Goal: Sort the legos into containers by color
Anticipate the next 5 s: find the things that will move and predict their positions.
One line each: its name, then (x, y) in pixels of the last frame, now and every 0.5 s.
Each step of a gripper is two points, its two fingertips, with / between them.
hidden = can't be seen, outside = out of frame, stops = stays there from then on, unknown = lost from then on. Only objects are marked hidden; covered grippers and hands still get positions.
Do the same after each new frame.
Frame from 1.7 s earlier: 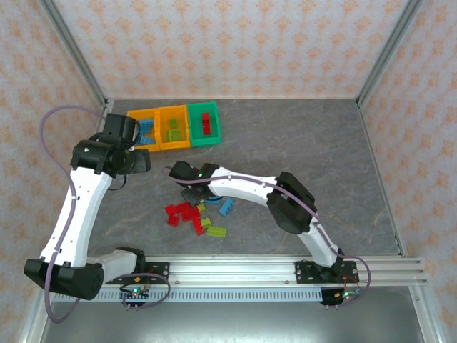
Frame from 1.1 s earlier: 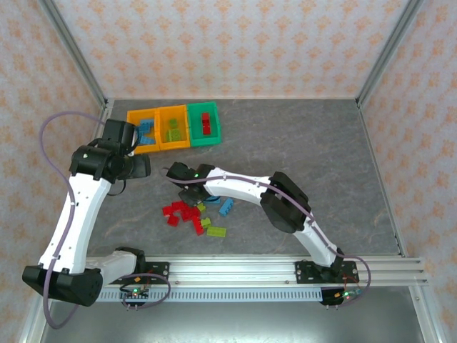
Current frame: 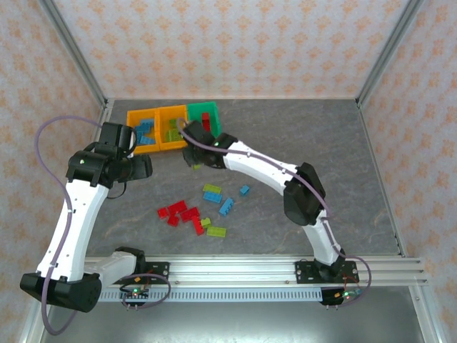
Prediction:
small green brick: (196, 165) hidden hidden (180, 124) stops
long red brick: (176, 207) (176, 207) (176, 207) (176, 207) hidden hidden hidden hidden hidden (199, 122) (197, 122)
small red brick: (163, 213) (163, 213) (163, 213) (163, 213) (163, 213) (163, 213) (165, 209) (168, 205) stops
small red brick: (173, 221) (173, 221) (173, 221) (173, 221) (173, 221) (173, 221) (173, 234) (173, 252) stops
robot's left gripper: (127, 169)/(145, 167) (132, 171)/(153, 166) (138, 171)/(160, 167) (140, 159)/(163, 155) (113, 163)/(136, 151) (115, 176)/(138, 166) (114, 176)/(138, 166) (115, 176)/(140, 167) (119, 177)/(143, 167) (128, 180)/(153, 172) (140, 188)/(163, 182)
robot's right gripper: (190, 156)/(194, 154) (175, 119)/(179, 119) (172, 113)/(184, 112) (194, 117)/(215, 116) (171, 215)/(193, 201) (166, 211)/(187, 199) (172, 208)/(191, 199) (181, 207)/(196, 201) (187, 156)/(202, 154) (193, 112)/(210, 115) (197, 98)/(221, 100)

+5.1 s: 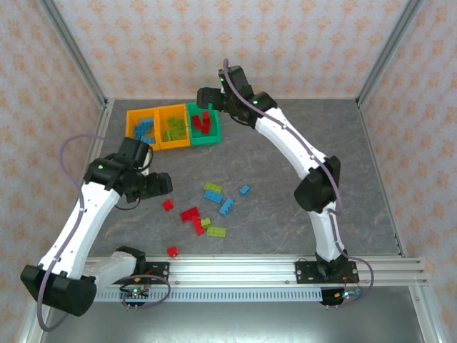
small red brick: (172, 252) (172, 252) (173, 252) (176, 247) (188, 187) (198, 143) (203, 134) (207, 124) (209, 120) stops
robot's left gripper: (145, 194)/(167, 188) (157, 247)/(179, 238) (161, 256)/(180, 245) (170, 251)/(178, 247) (184, 191)/(189, 187) (196, 115)/(201, 112) (195, 110)/(205, 105) (159, 137)/(173, 134) (163, 188)/(176, 183) (218, 203)/(232, 204) (225, 208)/(230, 209)
robot's right gripper: (202, 98)/(227, 100) (220, 121)/(245, 121) (223, 132)/(248, 131) (225, 135)/(250, 134) (227, 165)/(250, 166) (237, 165)/(262, 168) (250, 176)/(275, 177) (241, 192)/(265, 190) (235, 192)/(259, 190) (261, 178)/(286, 185) (265, 179)/(291, 186)

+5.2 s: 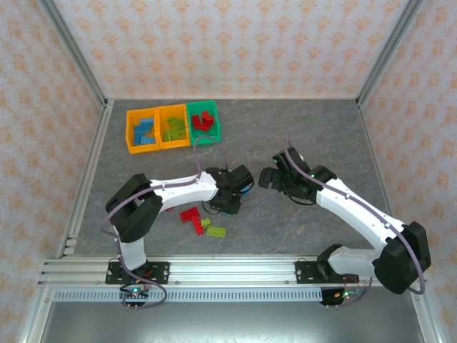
long blue brick: (228, 207) hidden (145, 120) stops
long green brick: hidden (213, 188) (213, 188) (213, 188) (213, 188) (213, 188) (212, 189) (210, 179) hidden hidden (176, 131)
robot's left gripper: (226, 207)/(230, 209) (185, 142)/(189, 141) (138, 121)/(142, 118) (132, 119)/(144, 111) (120, 146)/(144, 140) (116, 161)/(146, 159) (117, 164)/(147, 162) (117, 165)/(147, 162) (118, 166)/(147, 162) (119, 170)/(148, 167) (121, 173)/(150, 168)
robot's right gripper: (266, 180)/(291, 186) (266, 180)/(291, 186) (260, 177)/(285, 184) (238, 174)/(263, 172) (210, 172)/(233, 179) (204, 185)/(227, 192) (205, 185)/(224, 191) (207, 181)/(221, 186) (181, 123)/(194, 130) (165, 113)/(179, 114) (163, 108)/(184, 108)

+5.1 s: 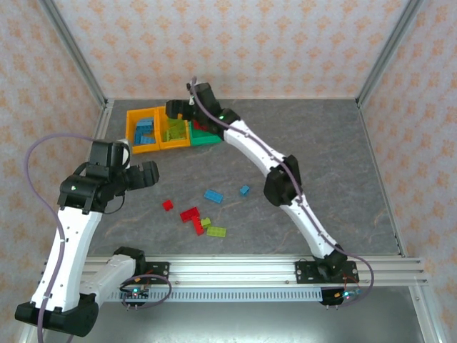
long blue brick: (214, 197) (214, 197) (214, 197) (214, 197) (212, 197) (205, 194) hidden (150, 134) hidden hidden (150, 134)
robot's left gripper: (123, 176)/(152, 171) (142, 211)/(165, 197) (175, 210)/(198, 199) (203, 186)/(227, 195) (207, 194)/(221, 202) (196, 185)/(210, 188) (137, 128)/(150, 121) (131, 130)/(146, 118) (171, 152)/(189, 141) (228, 189)/(247, 189) (241, 189)/(253, 192)
robot's right gripper: (168, 107)/(190, 108) (228, 139)/(253, 142) (245, 165)/(270, 171) (249, 169)/(275, 174) (253, 169)/(279, 175) (249, 169)/(275, 174) (244, 166)/(269, 171) (243, 159)/(269, 164) (242, 159)/(267, 166) (264, 157)/(289, 168) (268, 159)/(293, 170)

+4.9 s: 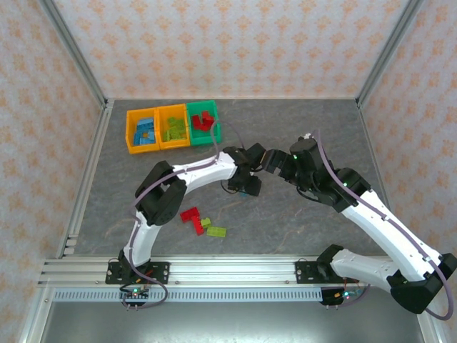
small blue brick: (244, 191) hidden hidden hidden (145, 132) hidden (145, 132) stops
long green brick: (216, 232) (216, 232) (216, 232) (216, 232) (216, 232) (216, 232) (216, 231) (213, 229) (205, 185) (182, 134) (169, 119)
robot's left gripper: (239, 188)/(253, 192) (238, 192)/(244, 194) (207, 160)/(212, 159) (128, 126)/(133, 123) (131, 121)/(141, 113) (147, 137)/(164, 131) (134, 184)/(158, 178) (133, 191)/(158, 184) (132, 192)/(157, 185) stops
robot's right gripper: (268, 159)/(293, 170) (269, 159)/(294, 170) (252, 168)/(275, 173) (243, 172)/(267, 175) (243, 171)/(269, 173) (218, 214)/(236, 198) (217, 241)/(224, 223) (219, 238)/(222, 232) (211, 200)/(215, 195) (176, 131)/(182, 129) (165, 125)/(181, 118)

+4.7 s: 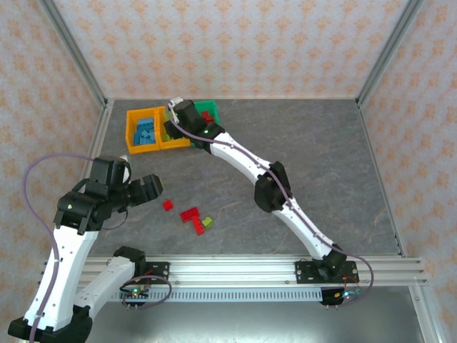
small green brick: (207, 222) (207, 222) (207, 222) (207, 222) hidden hidden (204, 221) (204, 222) (204, 223) (204, 224) (203, 198)
robot's left gripper: (132, 194)/(157, 185) (135, 194)/(160, 185) (134, 191)/(159, 182) (135, 192)/(160, 184) (133, 192)/(159, 184) (134, 195)/(159, 186) (134, 198)/(159, 189) (134, 199)/(160, 190) (134, 201)/(159, 192) stops
robot's right gripper: (168, 125)/(175, 121) (168, 132)/(183, 124) (201, 178)/(217, 167) (213, 228)/(223, 212) (211, 236)/(216, 219) (208, 233)/(211, 220) (208, 224)/(212, 216) (211, 230)/(218, 211) (211, 232)/(210, 207) (208, 234)/(206, 220) (211, 225)/(211, 219)

